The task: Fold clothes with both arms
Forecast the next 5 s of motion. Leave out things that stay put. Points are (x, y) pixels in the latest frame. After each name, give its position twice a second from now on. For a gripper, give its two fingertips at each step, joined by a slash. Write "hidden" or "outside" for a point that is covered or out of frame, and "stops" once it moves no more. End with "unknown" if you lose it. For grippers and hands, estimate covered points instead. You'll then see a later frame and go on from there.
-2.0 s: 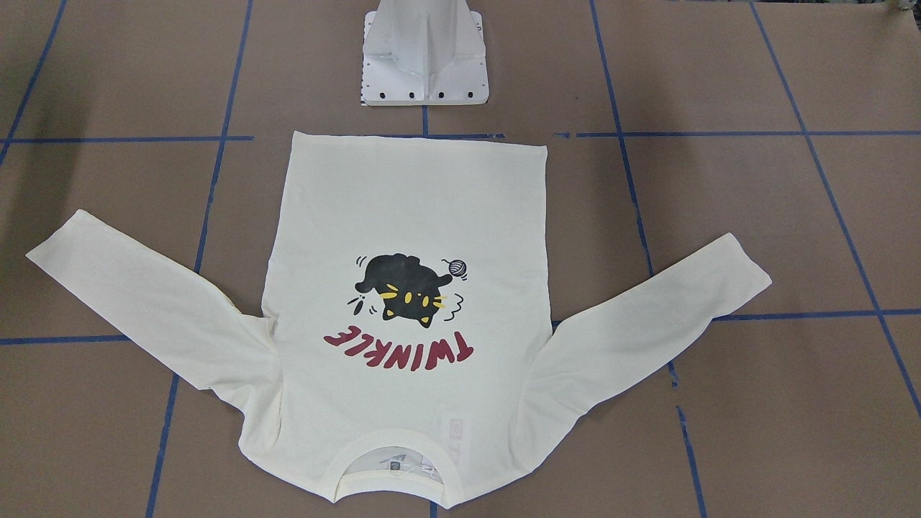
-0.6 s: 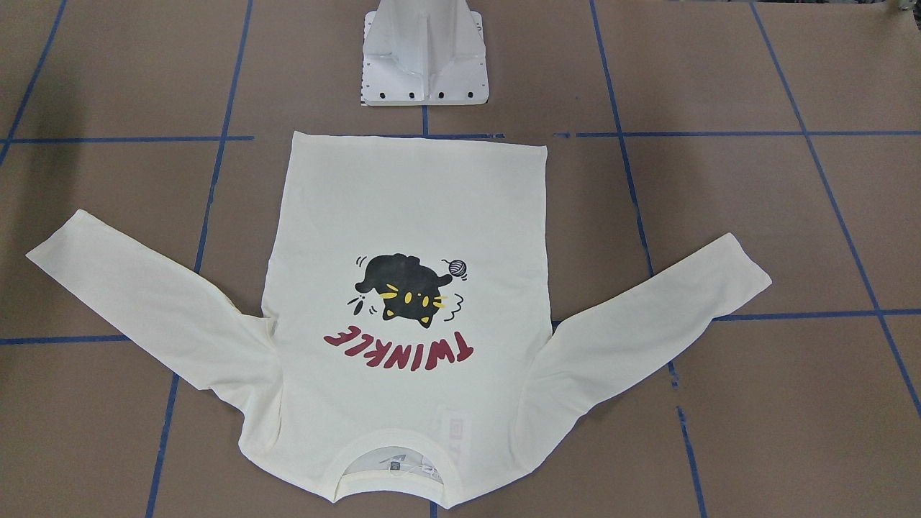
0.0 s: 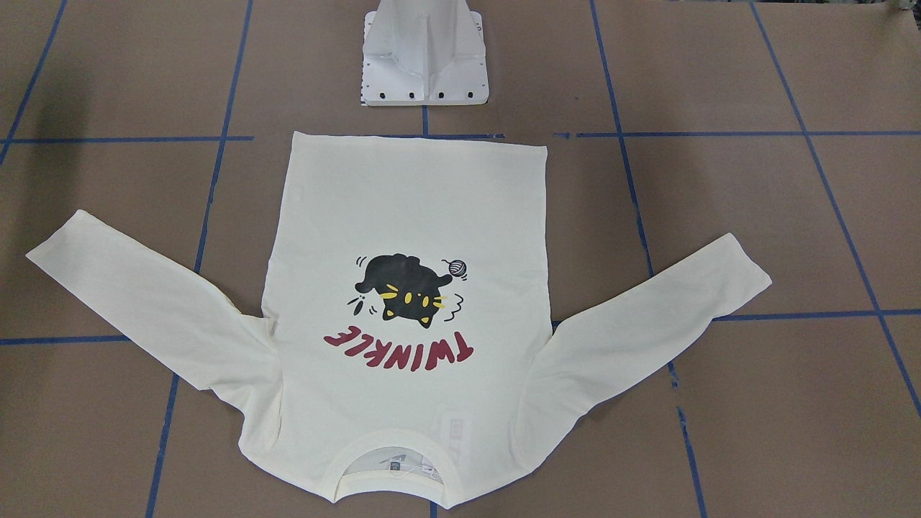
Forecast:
cream long-sleeve shirt: (406, 319) (406, 319) (406, 319) (406, 319) (406, 319) (406, 319) (406, 319) (410, 320) (415, 320) (420, 321) (428, 321)
robot's right gripper: outside outside (17, 241)/outside (37, 244)/(1, 247) (46, 252)/(14, 254) (49, 254)/(20, 256) (43, 256)/(33, 257) (49, 254)/(48, 254) (89, 248)/(88, 248) (161, 273)/(160, 273) (291, 358)/(290, 358)

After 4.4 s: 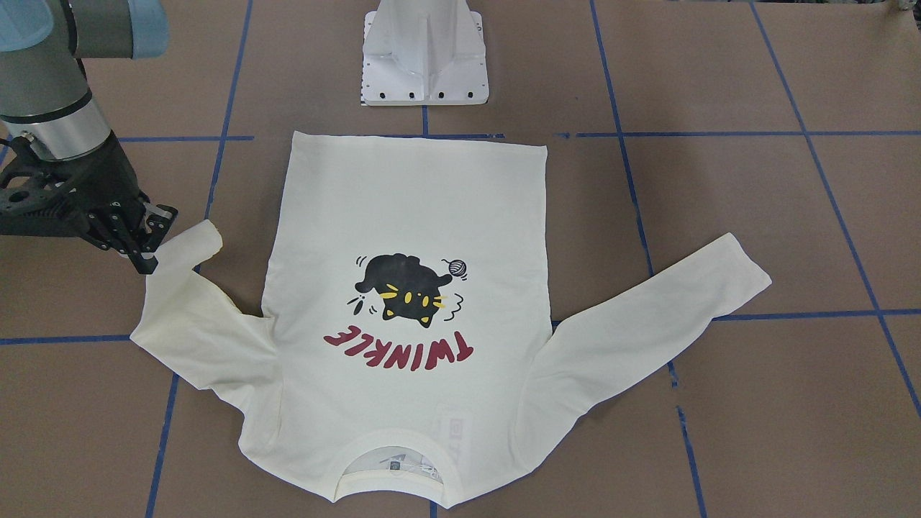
cream long-sleeve shirt: (419, 321) (427, 321) (436, 321) stops
robot's left gripper: outside outside outside outside outside outside outside (919, 215)/(853, 191) (853, 223)/(795, 200) (799, 236)/(751, 219) (775, 245)/(731, 229)
robot's right gripper: (150, 268)/(149, 268) (264, 345)/(263, 345) (450, 368)/(449, 368) (530, 329)/(529, 329) (559, 322)/(532, 323) (573, 332)/(505, 337) (421, 363)/(335, 375) (124, 362)/(27, 390) outside outside outside

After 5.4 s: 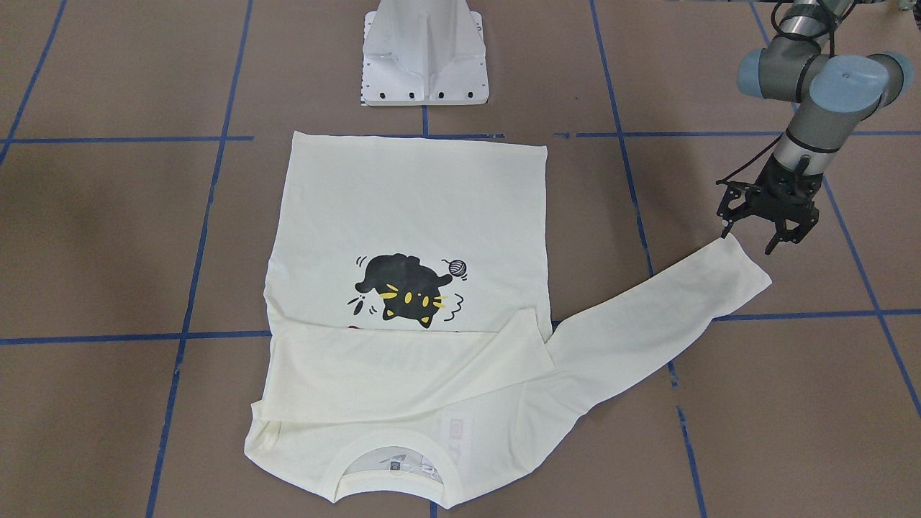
cream long-sleeve shirt: (440, 321) (440, 321) (440, 321) (440, 322) (439, 322) (428, 322) (418, 321) (411, 321) stops
robot's left gripper: (764, 252)/(724, 237) (749, 252)/(713, 236) (743, 252)/(717, 241) (728, 245)/(727, 245) (721, 267)/(719, 266) (655, 322)/(653, 321) (482, 357)/(481, 356) (354, 316)/(353, 316) (321, 307)/(313, 304) (326, 303)/(277, 289) (378, 303)/(316, 285)
robot's right gripper: outside outside outside outside outside outside outside outside outside outside (24, 233)/outside

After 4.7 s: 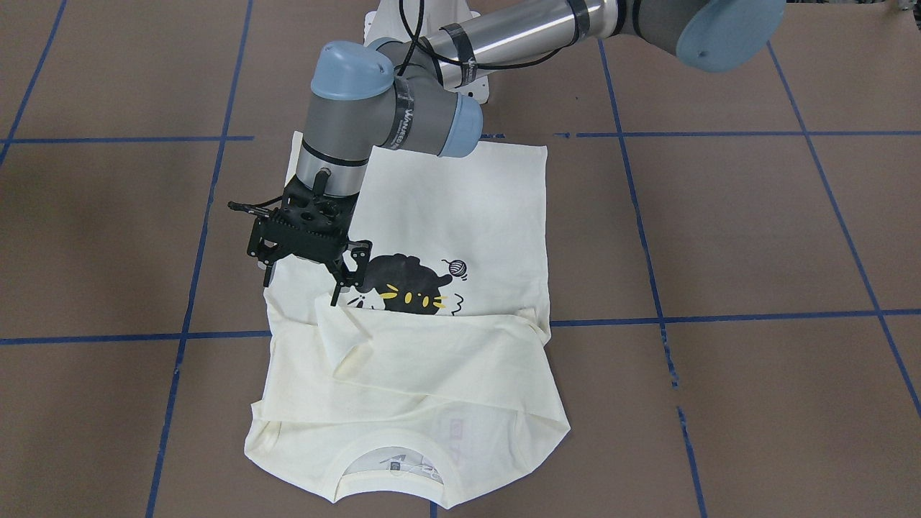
robot's left gripper: (339, 302)/(277, 284) (432, 298)/(372, 277) (532, 259)/(476, 233) (586, 222)/(531, 198) (605, 202)/(564, 189) (567, 175)/(538, 168) (554, 157)/(530, 154) (551, 152)/(530, 150) (550, 153)/(533, 152) stops
robot's right gripper: outside (75, 230)/(3, 243) (167, 175)/(107, 178) (206, 141)/(159, 138) (260, 109)/(219, 108) (263, 108)/(228, 105) stops

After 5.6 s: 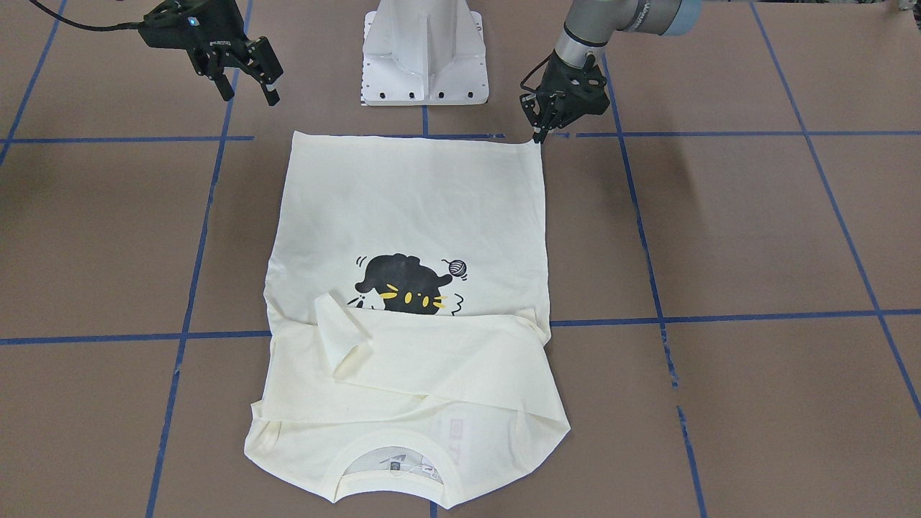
cream long-sleeve shirt: (410, 321) (410, 320) (410, 319) (410, 319) (410, 319) (411, 310) (414, 289) (417, 268) (420, 262) (423, 268) (425, 273)
robot's left gripper: (537, 142)/(536, 142) (537, 140)/(536, 140) (538, 140)/(537, 140) (538, 140)/(537, 140) (538, 139)/(537, 139) (537, 138)/(537, 138) (539, 137)/(538, 137) (551, 74)/(550, 74) (565, 29)/(564, 29) (559, 74)/(558, 74) (577, 155)/(576, 155)
robot's right gripper: (274, 105)/(233, 100) (291, 110)/(258, 104) (303, 128)/(276, 123) (307, 137)/(284, 133) (307, 141)/(289, 137) (302, 141)/(293, 139) (301, 137)/(300, 137) (293, 74)/(292, 74) (279, 30)/(278, 30) (274, 50)/(273, 50) (279, 116)/(278, 116)

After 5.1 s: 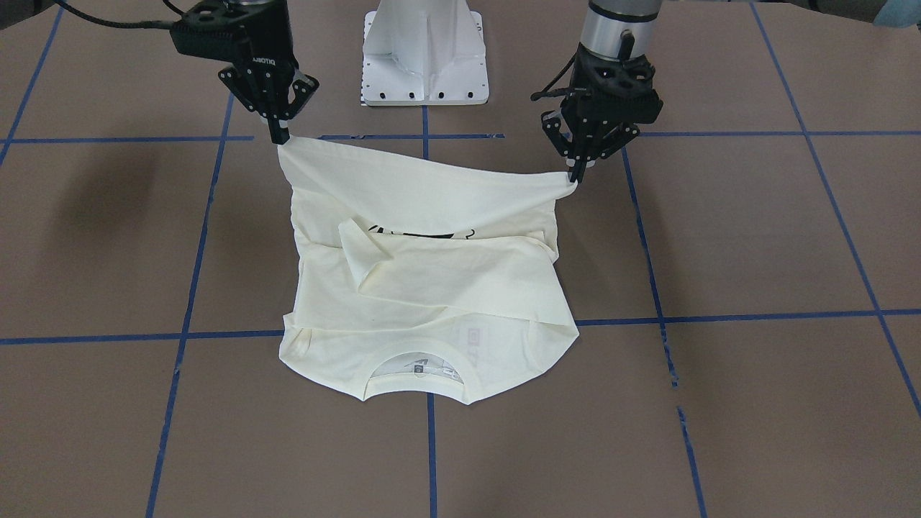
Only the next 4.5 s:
cream long-sleeve shirt: (426, 275) (428, 291) (428, 300) stops
robot's left gripper: (575, 180)/(574, 180) (579, 267)/(579, 267) (595, 315)/(594, 315) (590, 347)/(589, 347) (596, 336)/(568, 334) (590, 249)/(541, 240) (566, 226)/(540, 224) (566, 233)/(544, 232) (559, 231)/(543, 230) (544, 223)/(543, 223)
robot's right gripper: (282, 142)/(281, 142) (281, 253)/(280, 253) (266, 321)/(265, 320) (263, 340)/(262, 339) (286, 342)/(256, 332) (306, 310)/(250, 300) (308, 303)/(253, 294) stops

